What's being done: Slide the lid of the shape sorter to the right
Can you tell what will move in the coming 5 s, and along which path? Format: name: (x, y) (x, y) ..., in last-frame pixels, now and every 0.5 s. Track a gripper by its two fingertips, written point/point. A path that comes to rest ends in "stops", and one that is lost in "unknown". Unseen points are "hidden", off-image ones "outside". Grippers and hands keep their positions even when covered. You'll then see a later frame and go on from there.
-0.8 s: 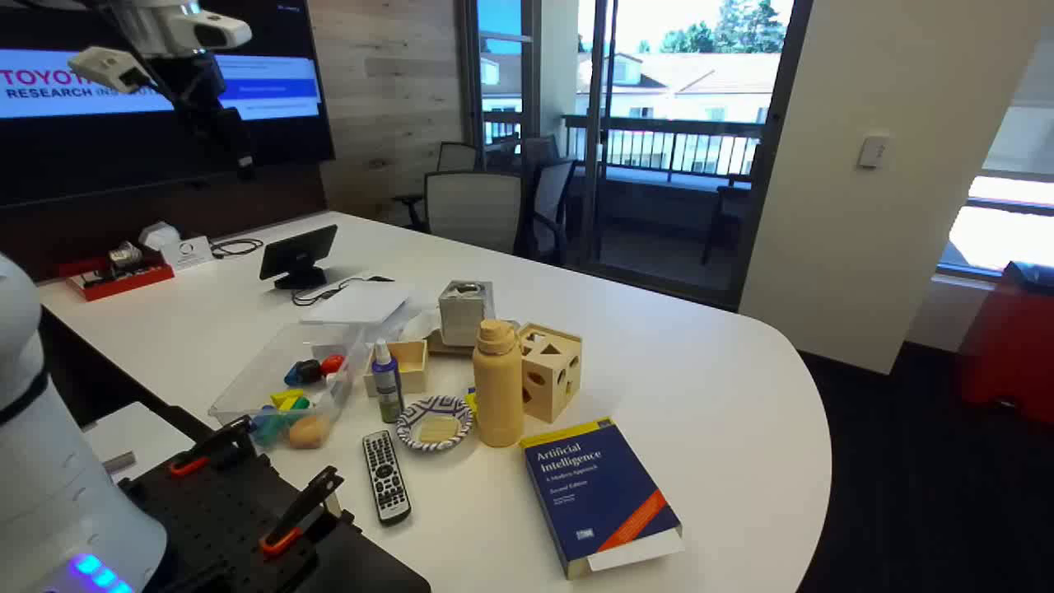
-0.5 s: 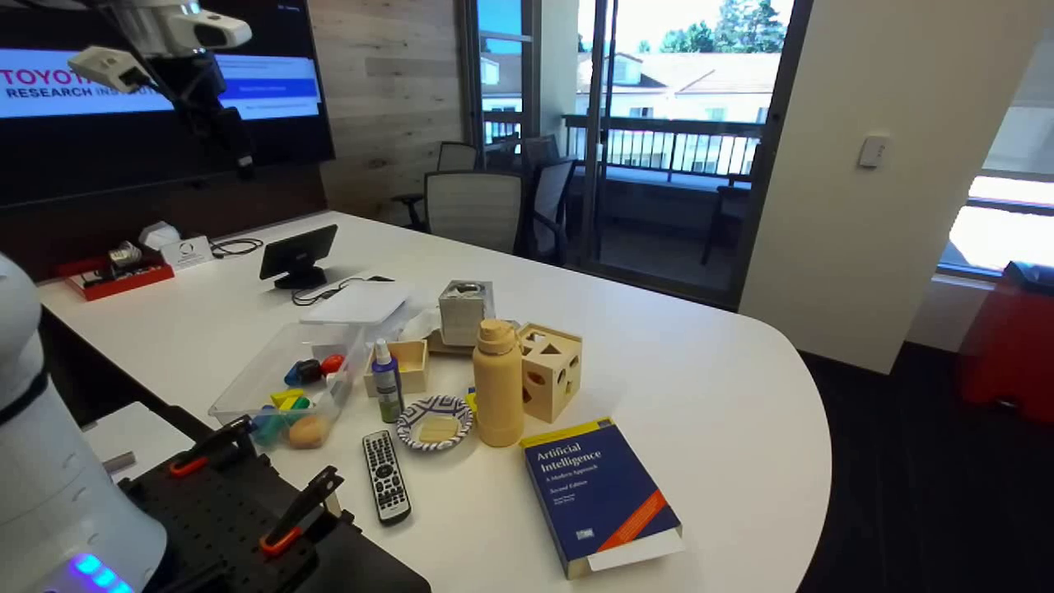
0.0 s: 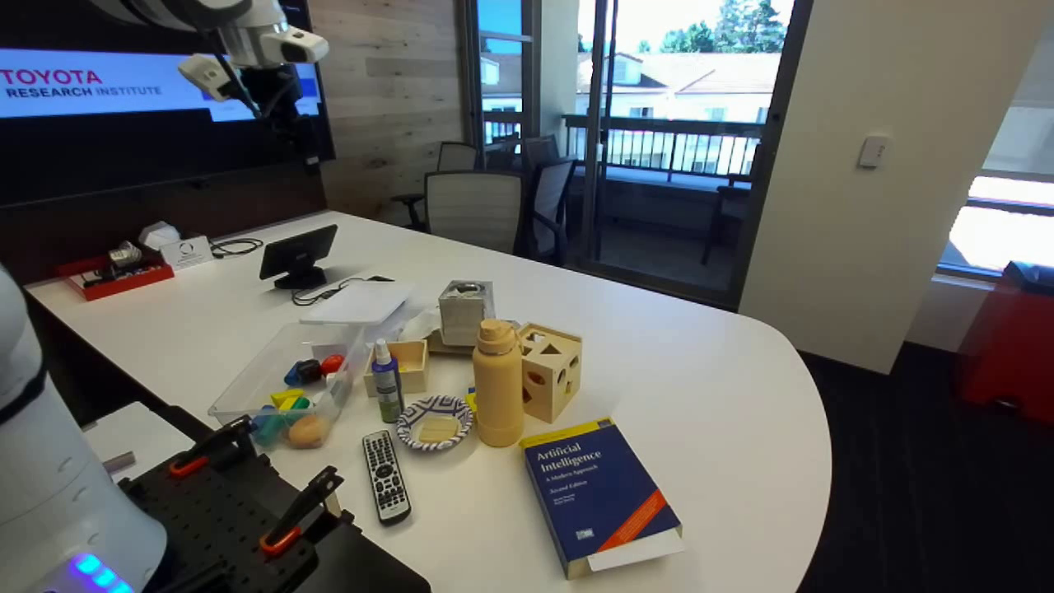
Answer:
gripper: (314, 174)/(290, 158) (408, 190)/(399, 172) (484, 236)/(485, 216) (515, 275)/(522, 255) (523, 294)/(538, 277) (509, 324)/(528, 311) (506, 335)/(527, 325) (508, 344)/(529, 333) (512, 343)/(532, 332) stops

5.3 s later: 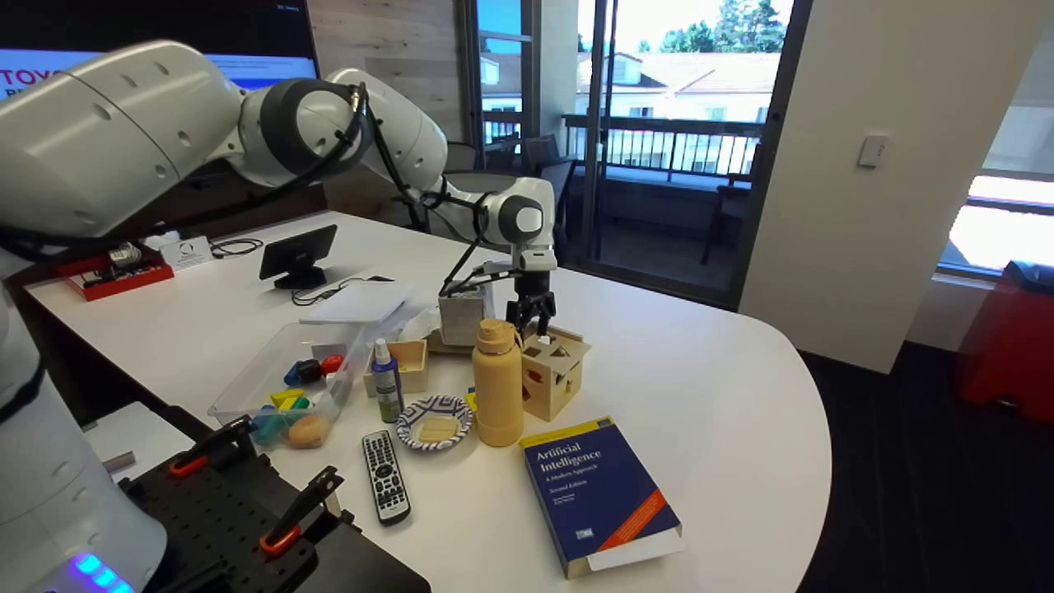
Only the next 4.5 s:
wooden shape sorter lid: (557, 351) (564, 354) (567, 355) (573, 358) (578, 359) stops
gripper: (521, 348)/(542, 337) (526, 351)/(548, 341) (527, 352)/(551, 342) (533, 355)/(557, 344) (538, 357)/(562, 346) (541, 358)/(565, 347) (544, 355)/(567, 343) (549, 321)/(571, 305) (546, 264)/(567, 245) (528, 210)/(548, 190)

